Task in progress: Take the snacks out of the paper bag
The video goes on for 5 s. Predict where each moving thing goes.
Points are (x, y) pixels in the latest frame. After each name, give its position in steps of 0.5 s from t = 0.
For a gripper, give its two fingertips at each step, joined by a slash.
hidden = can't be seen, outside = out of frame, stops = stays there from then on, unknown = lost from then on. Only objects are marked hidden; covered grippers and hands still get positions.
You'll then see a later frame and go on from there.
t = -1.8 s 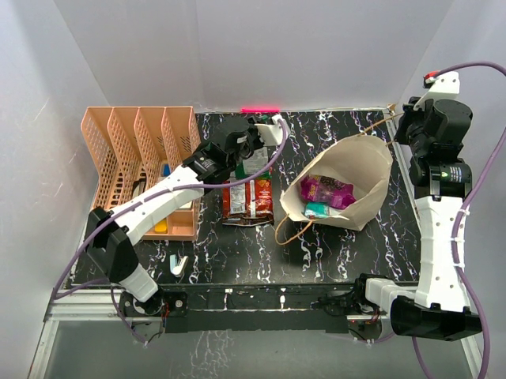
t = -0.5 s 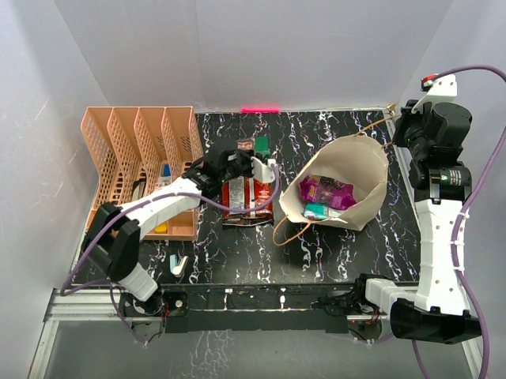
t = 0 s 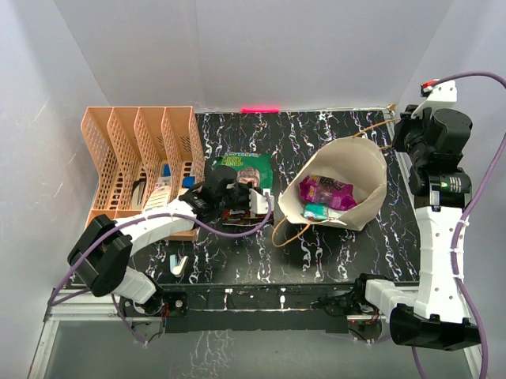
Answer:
cream paper bag: (336, 186) (330, 190) (324, 196) (312, 208) (311, 209) (311, 210) (314, 215) (320, 221) (321, 222) (322, 222) (322, 218)
purple snack pouch: (327, 193) (326, 194) (323, 196) (312, 203) (310, 205) (309, 206) (309, 208) (312, 213) (314, 213) (315, 213) (317, 209)
teal snack packet: (323, 212) (324, 214) (324, 217) (316, 223) (315, 224) (316, 224) (319, 227) (322, 232) (326, 233) (328, 232) (329, 225)
robot's left gripper: (257, 193)/(257, 193) (256, 212)/(256, 212) (256, 196)/(260, 218) (256, 199)/(263, 219) (296, 244)/(301, 263) (306, 238)/(307, 240) (337, 258)/(337, 258) (341, 264)/(343, 269) (316, 249)/(318, 260) (322, 219)/(324, 227) (327, 207)/(328, 221)
robot's right gripper: (398, 125)/(398, 125) (392, 129)/(392, 129) (370, 154)/(370, 154) (327, 193)/(328, 192) (336, 213)/(336, 213) (334, 205)/(335, 205) (330, 189)/(330, 189) (330, 192)/(330, 192) (330, 190)/(331, 190) (332, 186)/(332, 186) (333, 184)/(334, 184)

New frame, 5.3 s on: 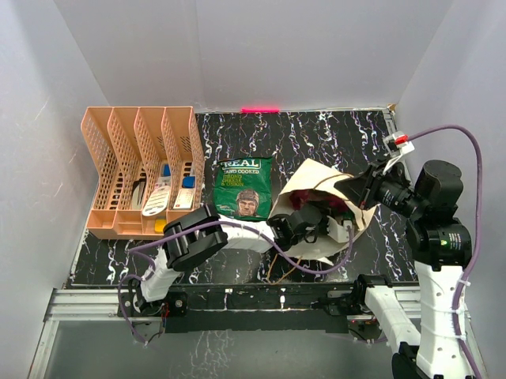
cream paper bag: (320, 211) (324, 217) (327, 221) (333, 209) (340, 195) (340, 197) (340, 199) (339, 200) (334, 208) (328, 217) (327, 218)
purple snack pouch: (318, 202) (325, 220) (327, 234) (288, 202) (246, 156) (242, 162) (242, 182) (245, 200) (244, 203) stops
orange Fox's candy bag: hidden hidden (351, 219) (354, 209) (355, 202) (354, 203) (354, 203) (354, 204) (351, 210) (347, 219) (344, 221)
small light green packet: hidden hidden (318, 209) (317, 201) (314, 195) (315, 194) (315, 194) (315, 194) (314, 200) hidden hidden
robot's left gripper: (325, 202)/(326, 207) (320, 202)/(320, 202) (314, 236)/(314, 236) (286, 181)/(286, 181) (238, 140)/(238, 140) (244, 150)/(244, 150) (245, 195)/(245, 195) (255, 202)/(255, 202) (250, 192)/(254, 222) (261, 194)/(269, 216) (311, 256)/(313, 265)
robot's right gripper: (335, 183)/(336, 182) (343, 177)/(344, 177) (348, 169)/(348, 169) (377, 146)/(378, 146) (397, 140)/(398, 141) (395, 141)/(396, 141) (394, 143)/(394, 143) (391, 145)/(392, 145) (371, 154)/(371, 154) (326, 211)/(326, 211) (321, 204)/(321, 204)

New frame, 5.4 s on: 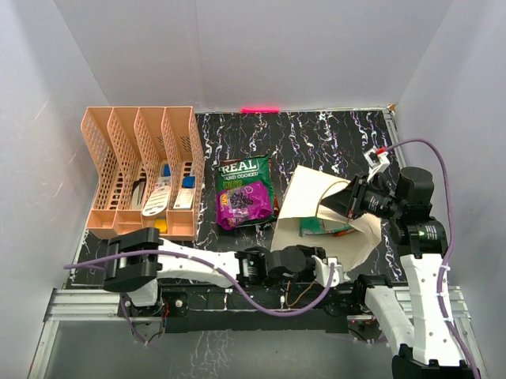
cream paper bag: (326, 220) (326, 221) (326, 222) (326, 220) (326, 217) (334, 213) (345, 217) (354, 232) (344, 204) (341, 161) (339, 167)
teal snack packet: (327, 223) (327, 225) (327, 224) (325, 221) (324, 224) (288, 197) (255, 172) (254, 170) (251, 172) stops
orange Fox's candy bag: (342, 223) (342, 224) hidden hidden (344, 219) (351, 213) (360, 214) (362, 226) (356, 215) (344, 189) hidden
yellow snack packet: hidden hidden hidden hidden (322, 211) (326, 208) (335, 211) (345, 227) (331, 215) (326, 179) hidden
small light green packet: hidden hidden hidden hidden hidden hidden (327, 199) hidden (308, 193) (321, 166) hidden
robot's left gripper: (321, 250)/(322, 254) (318, 227)/(319, 241) (322, 216)/(322, 230) (318, 216)/(318, 217) (319, 218)/(319, 219) (272, 223)/(272, 225) (239, 171)/(240, 173) (245, 168)/(245, 170) (246, 175)/(247, 184) (245, 165)/(251, 186) (240, 166)/(253, 194)
robot's right gripper: (322, 200)/(322, 199) (323, 194)/(324, 193) (324, 192)/(324, 192) (325, 190)/(326, 190) (327, 190)/(327, 190) (356, 164)/(356, 164) (395, 152)/(396, 152) (391, 152)/(391, 152) (377, 122)/(378, 122) (408, 92)/(409, 92) (339, 163)/(340, 162)

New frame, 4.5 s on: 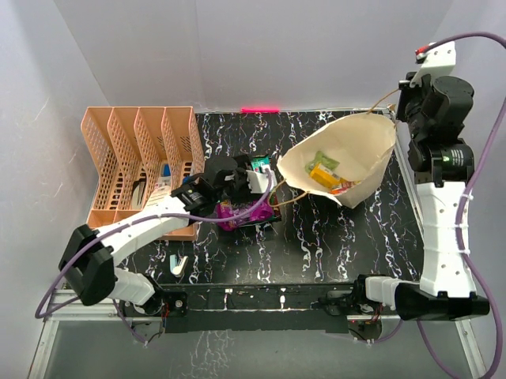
cream paper bag: (342, 159) (338, 167) (338, 192) (340, 200) (335, 204) (332, 210) (332, 213) (334, 215) (338, 213) (342, 211) (344, 212)
orange Fox's candy bag: (343, 187) hidden (363, 198) (361, 203) (358, 207) (358, 210) hidden hidden hidden (354, 226) (317, 207)
yellow snack packet: (327, 177) hidden (345, 186) (344, 188) hidden (337, 200) stops
small light green packet: (322, 163) hidden (331, 182) (328, 185) hidden hidden hidden hidden hidden (328, 191) (329, 193)
robot's left gripper: (245, 164)/(251, 186) (240, 166)/(253, 195) (276, 206)/(281, 235) (310, 246)/(312, 271) (340, 246)/(342, 253) (349, 222)/(351, 226) (353, 212)/(359, 225) (357, 208)/(363, 221) (344, 212)/(345, 213) (335, 226)/(335, 228) (279, 222)/(279, 223)
robot's right gripper: (408, 92)/(409, 92) (337, 167)/(337, 167) (356, 178)/(357, 178) (342, 195)/(343, 195) (341, 193)/(341, 193) (343, 190)/(344, 190) (347, 185)/(347, 185) (347, 188)/(347, 188) (354, 184)/(354, 183) (359, 175)/(360, 175) (366, 177)/(366, 177)

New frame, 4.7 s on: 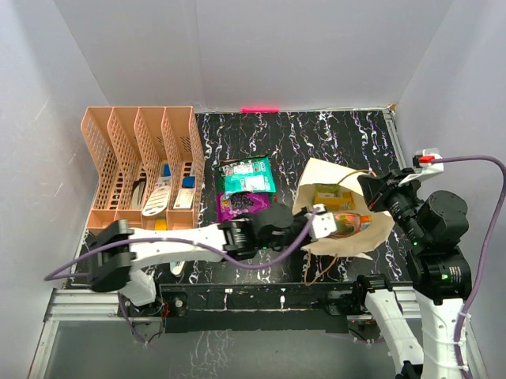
cream paper bag: (342, 209) (346, 214) (350, 218) (352, 221) (351, 221) (349, 222) (341, 226) (339, 218) (349, 189) (342, 190) (333, 200)
orange Fox's candy bag: (347, 225) (303, 198) (259, 171) (253, 169) (247, 173) stops
yellow snack packet: (334, 201) (337, 205) (340, 209) (340, 213) (340, 214) (339, 215) (335, 216) (335, 213) (342, 203) (341, 199) (335, 202)
small light green packet: (327, 190) (330, 195) (332, 199) (332, 202) (332, 203) (332, 204) hidden hidden (334, 190) hidden hidden
robot's left gripper: (327, 227)/(327, 229) (251, 203)/(252, 204) (230, 166)/(230, 167) (240, 164)/(240, 165) (239, 174)/(240, 183) (237, 181)/(242, 198) (255, 194)/(263, 216) (267, 206)/(273, 224) (256, 204)/(263, 223) (257, 204)/(264, 223) (297, 253)/(298, 262)
robot's right gripper: (360, 175)/(361, 175) (372, 175)/(373, 175) (385, 159)/(385, 159) (383, 160)/(384, 160) (381, 160)/(382, 160) (381, 161)/(382, 161) (330, 189)/(330, 189) (352, 156)/(352, 156) (383, 106)/(384, 106) (325, 161)/(325, 161) (318, 183)/(319, 183)

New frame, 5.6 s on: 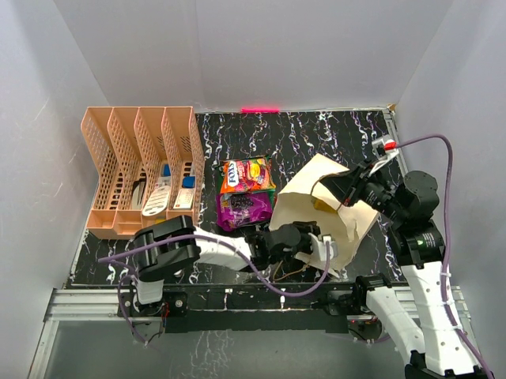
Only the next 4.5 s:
cream paper bag: (323, 212) (325, 212) (326, 211) (323, 213) (318, 219) (313, 225) (320, 207) (328, 188) (332, 196) (336, 211)
yellow snack packet: (328, 205) (328, 205) hidden hidden hidden hidden (330, 186) (324, 191) (308, 204) (284, 207)
robot's left gripper: (316, 224)/(316, 228) (331, 207)/(331, 221) (336, 193)/(336, 210) (332, 202)/(332, 204) (317, 212)/(317, 212) (307, 228)/(307, 228) (313, 196)/(313, 196) (307, 182)/(307, 182) (299, 213)/(299, 213) (281, 214)/(281, 214)
robot's right gripper: (321, 177)/(321, 176) (320, 176)/(321, 175) (320, 173)/(321, 173) (321, 174)/(321, 174) (324, 174)/(324, 174) (330, 174)/(330, 174) (334, 142)/(335, 142) (361, 111)/(362, 110) (331, 193)/(332, 193) (349, 187)/(349, 187)

